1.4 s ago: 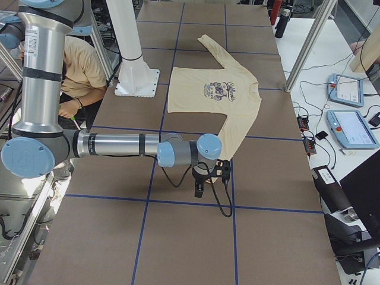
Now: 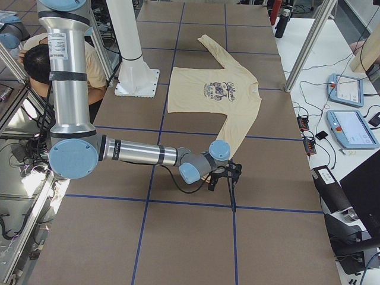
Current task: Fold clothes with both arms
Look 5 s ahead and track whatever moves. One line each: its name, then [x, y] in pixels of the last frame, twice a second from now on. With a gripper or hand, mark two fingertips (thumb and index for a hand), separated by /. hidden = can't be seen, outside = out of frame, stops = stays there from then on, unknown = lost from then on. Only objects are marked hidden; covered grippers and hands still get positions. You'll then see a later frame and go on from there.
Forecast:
yellow long-sleeved shirt: [221, 97] [221, 97] [221, 97] [221, 97] [221, 97] [221, 97] [221, 97] [221, 96] [221, 94] [219, 90] [218, 87]
robot's right gripper: [218, 172]/[213, 187] [219, 171]/[214, 186] [220, 169]/[215, 185] [217, 172]/[212, 187] [214, 177]/[210, 188] [211, 181]/[211, 182] [212, 174]/[212, 174] [221, 147]/[221, 147] [235, 104]/[235, 104] [238, 76]/[238, 76] [236, 57]/[236, 57]

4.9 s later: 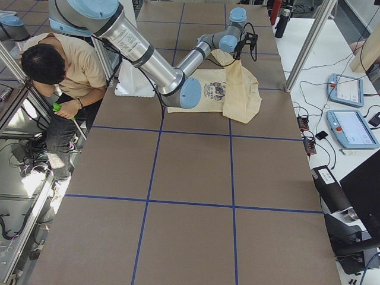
robot's left gripper: outside outside outside [222, 3]/[219, 6] [218, 20]/[215, 25] [212, 29]/[211, 32] [209, 32]/[208, 34] [207, 34]/[206, 36] stops
robot's right gripper: [238, 59]/[238, 60] [229, 55]/[229, 55] [228, 55]/[228, 55] [227, 49]/[225, 58] [229, 59]/[224, 71] [227, 74]/[222, 86] [227, 77]/[222, 89] [227, 78]/[221, 90] [227, 78]/[221, 90] [227, 78]/[221, 90] [228, 81]/[222, 94]

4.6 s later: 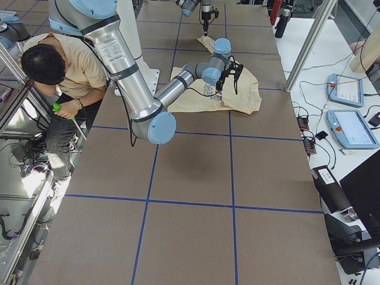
robot's left gripper: [206, 36]/[206, 36] [208, 34]/[208, 34] [226, 38]/[226, 38] [231, 56]/[231, 56] [234, 67]/[234, 67] [231, 76]/[231, 76] [229, 74]/[231, 75] [223, 58]/[226, 57] [219, 46]/[221, 45] stops
robot's right gripper: [227, 78]/[221, 90] [229, 83]/[223, 96] [232, 106]/[225, 119] [231, 125]/[225, 139] [231, 128]/[225, 142] [231, 127]/[225, 141] [229, 122]/[223, 136] [214, 104]/[205, 116] [194, 98]/[185, 108] [183, 102]/[174, 111] [178, 105]/[170, 113]

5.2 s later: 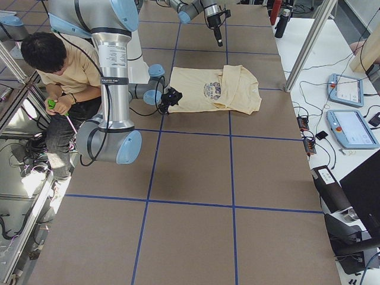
hand on the right: [55, 102]/[50, 110] [46, 83]/[41, 84] [38, 70]/[32, 66] [35, 69]/[30, 67] [37, 72]/[33, 76] [39, 71]/[35, 74] [42, 69]/[37, 68] [43, 67]/[39, 65] stops
robot's left gripper: [221, 46]/[221, 47] [220, 46]/[221, 47] [220, 46]/[221, 47] [220, 46]/[221, 47] [219, 47]/[220, 48] [200, 54]/[203, 56] [176, 64]/[180, 68] [173, 68]/[175, 71] stops
robot's right gripper: [177, 105]/[169, 114] [176, 106]/[168, 114] [175, 108]/[168, 114] [173, 109]/[170, 112] [171, 110]/[170, 110] [167, 109]/[166, 109] stops

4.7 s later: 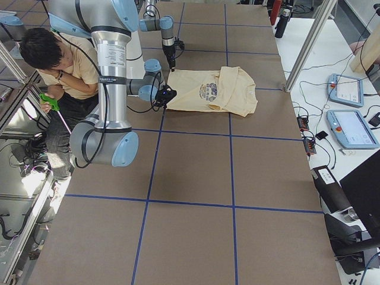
yellow long-sleeved shirt: [212, 91] [210, 90] [207, 89] [205, 87] [210, 88] [216, 89] [222, 89] [224, 89] stops
robot's left gripper: [172, 69]/[173, 72] [171, 70]/[172, 71] [170, 67]/[170, 67] [164, 57]/[164, 57] [174, 51]/[174, 51] [203, 49]/[203, 49] [214, 50]/[214, 50] [224, 53]/[224, 53] [233, 60]/[233, 60] [235, 63]/[235, 63] [237, 64]/[237, 64]
robot's right gripper: [166, 108]/[165, 108] [166, 108]/[165, 108] [166, 107]/[165, 108] [161, 99]/[161, 100] [172, 93]/[172, 93] [205, 89]/[204, 89] [224, 95]/[223, 95] [236, 96]/[236, 96] [243, 102]/[242, 103] [243, 106]/[243, 106] [245, 106]/[244, 106]

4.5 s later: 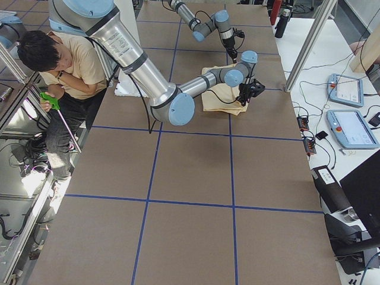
yellow long-sleeved shirt: [226, 90] [226, 90] [226, 90] [226, 90] [226, 90] [226, 90] [226, 90] [226, 90] [226, 90] [215, 92] [203, 95]
robot's left gripper: [235, 63]/[235, 63] [237, 64]/[237, 64] [237, 65]/[237, 65] [239, 62]/[240, 63] [242, 54]/[244, 55] [241, 51]/[243, 52] [241, 49]/[243, 50] stops
robot's right gripper: [243, 105]/[243, 106] [244, 106]/[244, 107] [246, 106]/[246, 106] [251, 99]/[244, 105] [236, 100]/[229, 107] [216, 100]/[209, 108] [211, 101]/[203, 108] [211, 103]/[203, 110] [212, 106]/[205, 111] [209, 108]/[209, 108] [192, 99]/[191, 99]

